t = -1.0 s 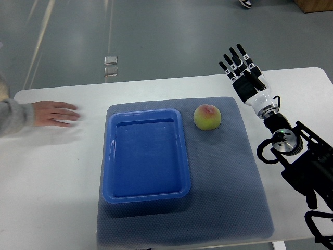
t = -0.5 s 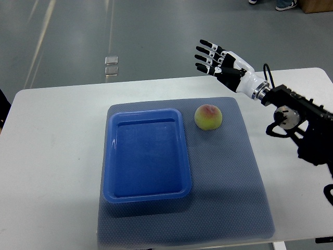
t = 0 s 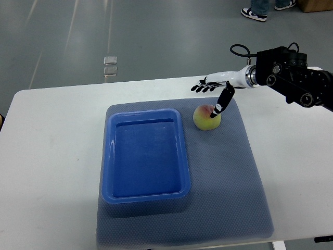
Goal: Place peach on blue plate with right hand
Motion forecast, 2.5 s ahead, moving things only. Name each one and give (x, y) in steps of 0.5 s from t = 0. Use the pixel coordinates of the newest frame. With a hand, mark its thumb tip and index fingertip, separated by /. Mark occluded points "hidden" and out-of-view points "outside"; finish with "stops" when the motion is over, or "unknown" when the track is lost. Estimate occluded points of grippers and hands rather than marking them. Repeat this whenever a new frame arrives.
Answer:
yellow-red peach: (207, 117) (207, 117) (176, 105) (141, 138) (146, 146) (146, 146)
right robot hand: (212, 116)/(196, 91) (210, 128)/(196, 107) (179, 116)/(162, 95) (145, 148)/(126, 131) (150, 152)/(124, 128) (177, 39)/(179, 29)

